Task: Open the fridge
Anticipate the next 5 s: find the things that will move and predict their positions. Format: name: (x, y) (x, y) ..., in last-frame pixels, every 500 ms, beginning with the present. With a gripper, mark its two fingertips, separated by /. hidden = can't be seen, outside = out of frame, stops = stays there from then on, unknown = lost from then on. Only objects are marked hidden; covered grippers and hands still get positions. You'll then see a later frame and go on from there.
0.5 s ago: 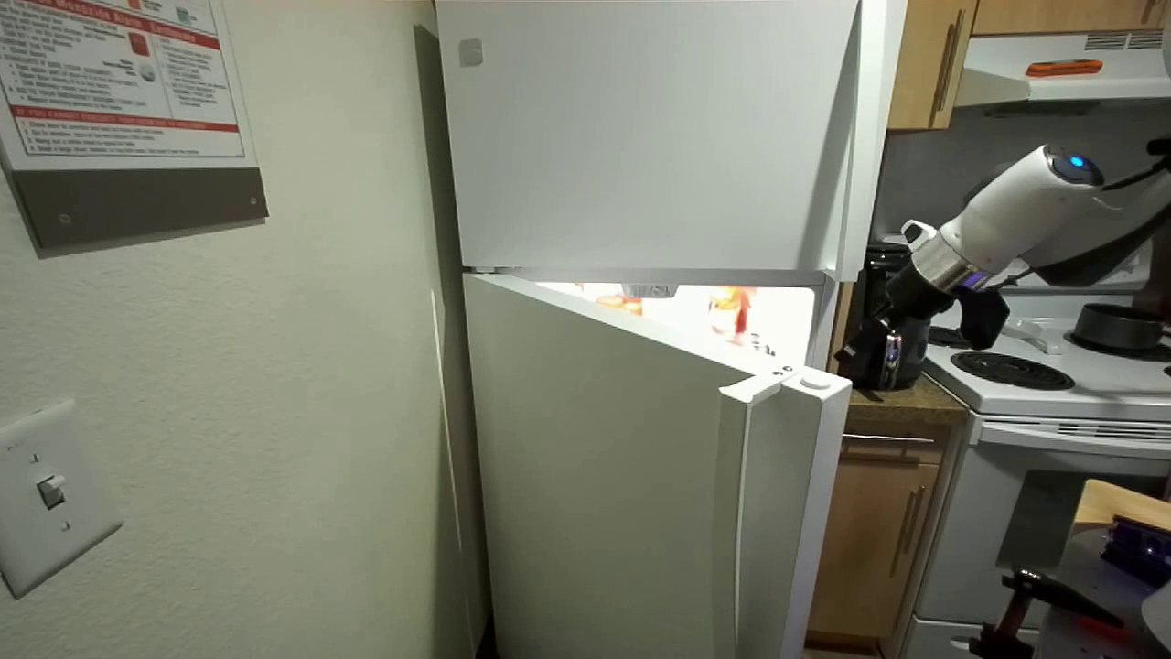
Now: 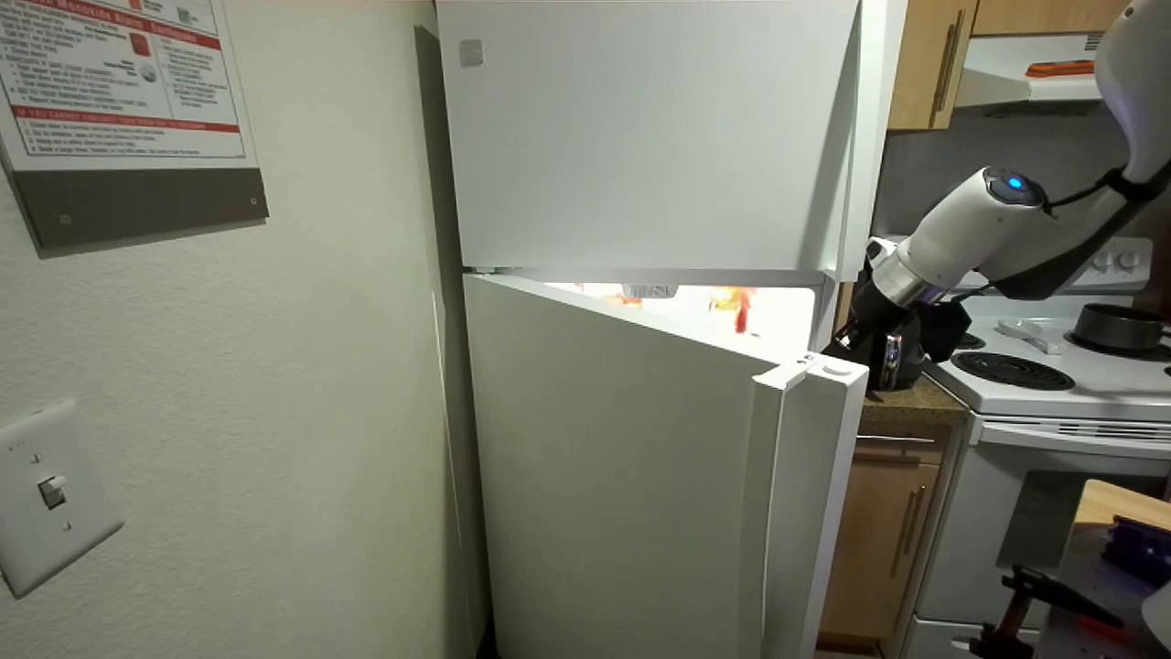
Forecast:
white fridge door: (648, 522) (653, 515) (658, 508) (656, 511) (650, 518) (639, 522) (623, 524) (607, 525) (596, 525) stops
gripper: (823, 361)/(814, 369) (788, 368)/(787, 368) (780, 357)/(779, 358) (775, 359)/(774, 359) (772, 367)/(772, 367) (776, 398)/(775, 398) (764, 429)/(764, 430) (725, 415)/(724, 416) (710, 412)/(707, 416) stops

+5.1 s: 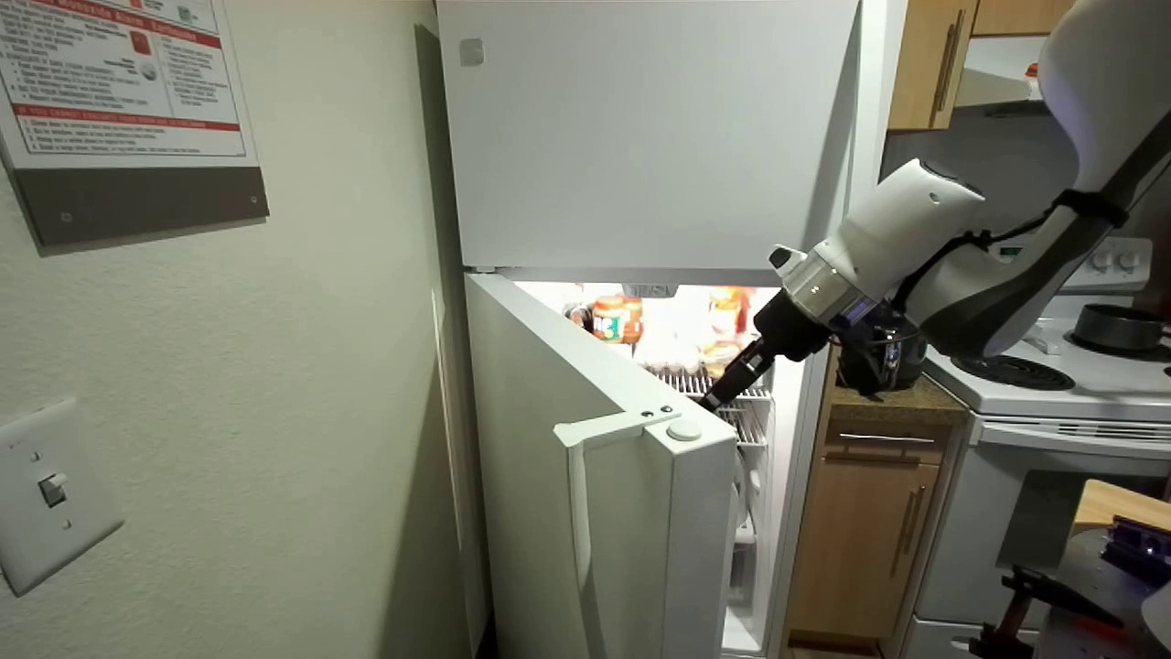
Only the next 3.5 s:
white fridge door: (591, 525) (583, 525) (573, 525) (544, 525) (505, 524) (471, 524) (436, 524) (413, 524)
gripper: (709, 401)/(699, 413) (687, 396)/(666, 417) (653, 415)/(628, 437) (617, 425)/(591, 448) (561, 437)/(527, 460) (515, 444)/(475, 468) (500, 445)/(458, 470) (492, 446)/(448, 472)

